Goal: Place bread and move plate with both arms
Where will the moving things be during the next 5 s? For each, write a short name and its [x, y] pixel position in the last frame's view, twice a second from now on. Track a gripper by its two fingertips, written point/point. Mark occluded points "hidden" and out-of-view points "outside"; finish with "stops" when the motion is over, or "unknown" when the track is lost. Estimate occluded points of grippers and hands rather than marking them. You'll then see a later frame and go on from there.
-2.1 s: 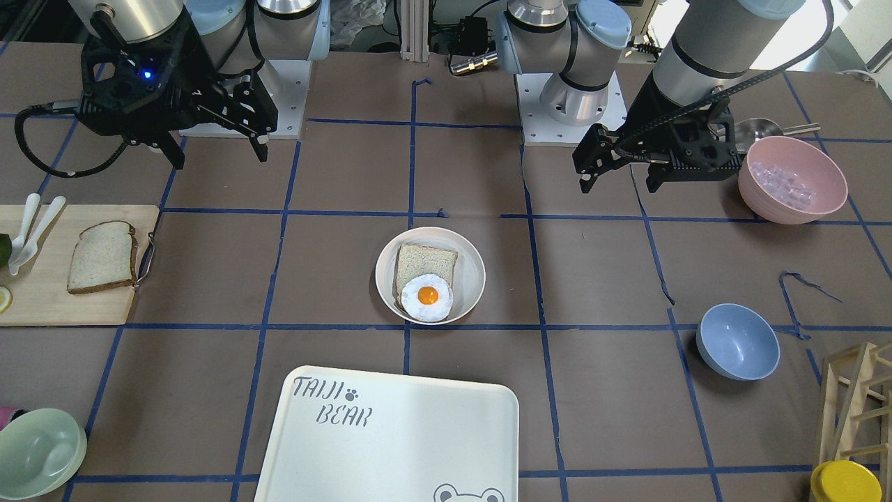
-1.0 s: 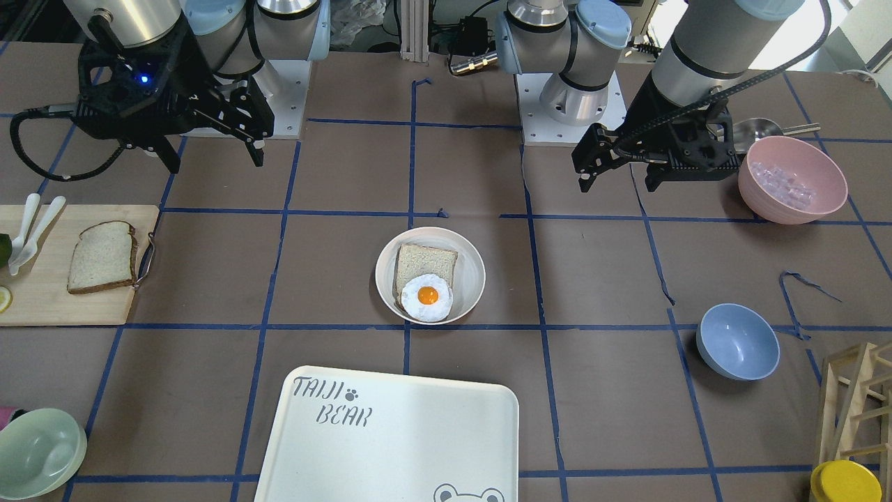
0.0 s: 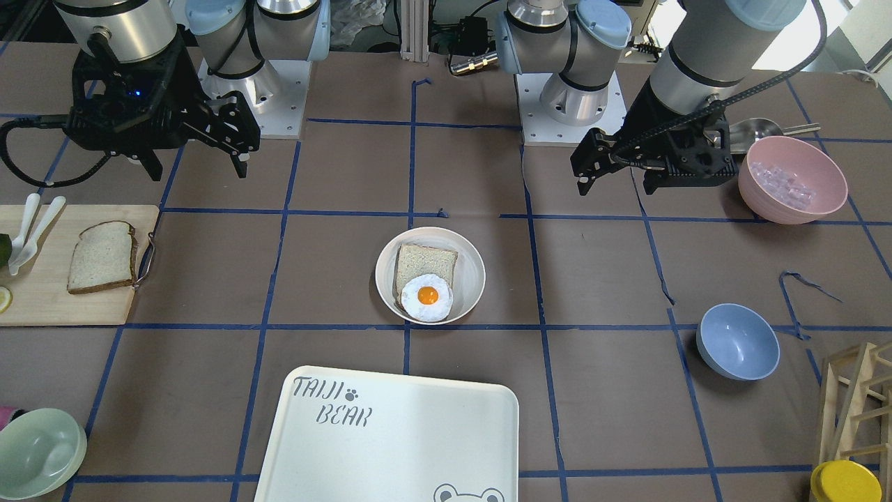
robot's right gripper: [240, 172]/[163, 175] [239, 177]/[162, 180] [238, 180]/[161, 182] [236, 179]/[159, 182] [177, 201]/[104, 203] [97, 229]/[40, 236] [81, 259]/[37, 271] [86, 267]/[55, 273] [96, 265]/[68, 269] [92, 264]/[79, 266] [85, 261]/[83, 261]

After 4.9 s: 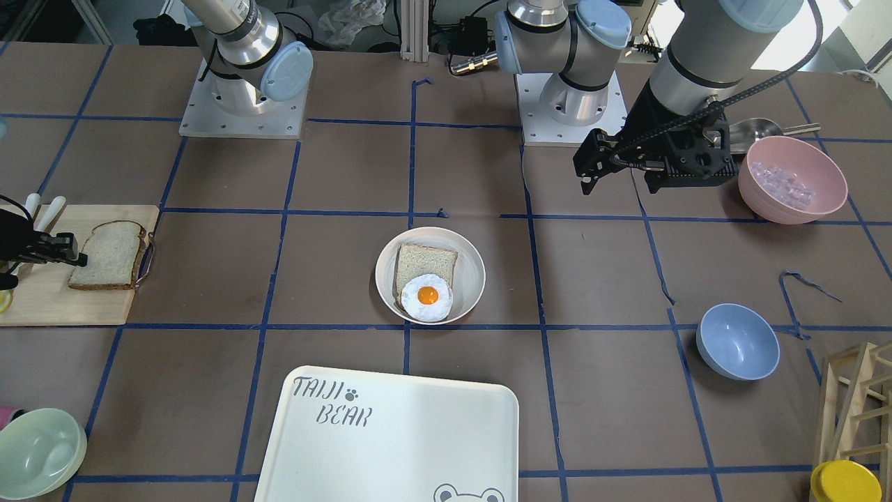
plain bread slice: [109, 255] [107, 249] [106, 243] [212, 247] [354, 254] [428, 260] [432, 264] [435, 267] stops
robot's left gripper: [646, 188]/[586, 190] [646, 189]/[586, 191] [645, 189]/[585, 191] [644, 190]/[584, 192] [645, 192]/[585, 194] [643, 193]/[584, 195] [643, 194]/[583, 196] [641, 195]/[582, 197] [640, 196]/[581, 198] [636, 205]/[578, 207] [614, 222]/[560, 227]
robot's right gripper: [85, 261]/[83, 261] [75, 259]/[73, 259] [61, 243]/[59, 243] [175, 245]/[174, 246] [367, 247]/[365, 248] [399, 262]/[398, 262] [405, 263]/[404, 263] [406, 268]/[405, 268] [411, 269]/[400, 274] [406, 275]/[354, 292] [346, 239]/[279, 258]

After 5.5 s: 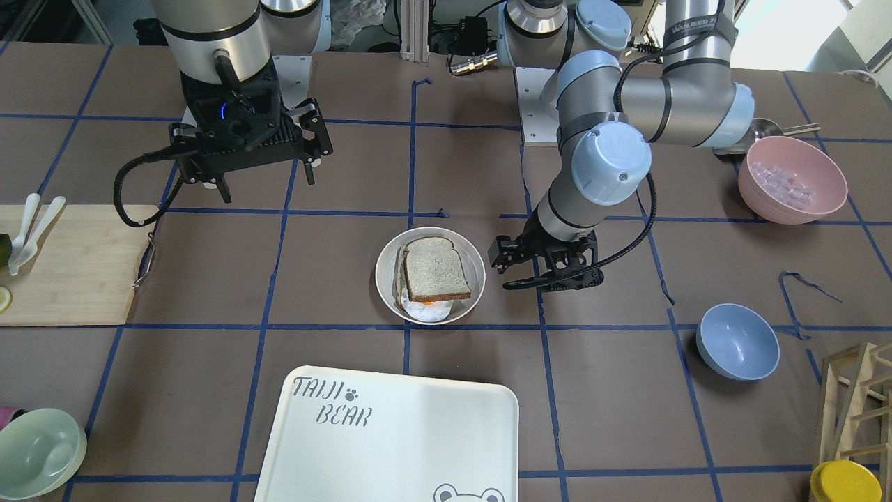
plain bread slice: [438, 269] [438, 269] [438, 269] [438, 270] [439, 273] [448, 279] [453, 305] [445, 365] [421, 406] [396, 447] [389, 459]
round white plate: [431, 276] [431, 276] [431, 276] [431, 277] [432, 280] [444, 285] [452, 311] [446, 372] [422, 412] [397, 452] [390, 463]
bread slice with fried egg: [426, 279] [426, 279] [426, 279] [427, 280] [429, 284] [441, 291] [447, 320] [439, 381] hidden hidden hidden
robot's left gripper: [549, 261]/[502, 266] [518, 274]/[482, 278] [501, 273]/[472, 276] [493, 273]/[469, 275] [485, 278]/[481, 278] [502, 280]/[499, 280] [516, 297]/[514, 297] [512, 373]/[509, 372] [490, 453]/[488, 453] [464, 474]/[461, 473] [484, 466]/[439, 455]
robot's right gripper: [307, 182]/[233, 199] [294, 179]/[219, 193] [280, 193]/[202, 204] [255, 193]/[177, 200] [251, 178]/[174, 181] [249, 178]/[171, 181] [233, 180]/[155, 181] stops

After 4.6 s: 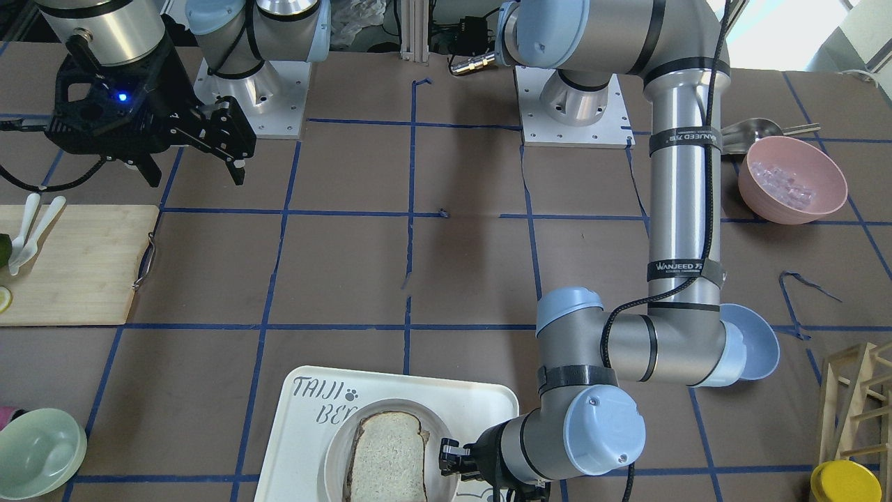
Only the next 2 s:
robot's left gripper: [460, 472]/[451, 470] [507, 458]/[454, 446] [590, 395]/[526, 386] [621, 287]/[557, 281] [633, 217]/[570, 216]

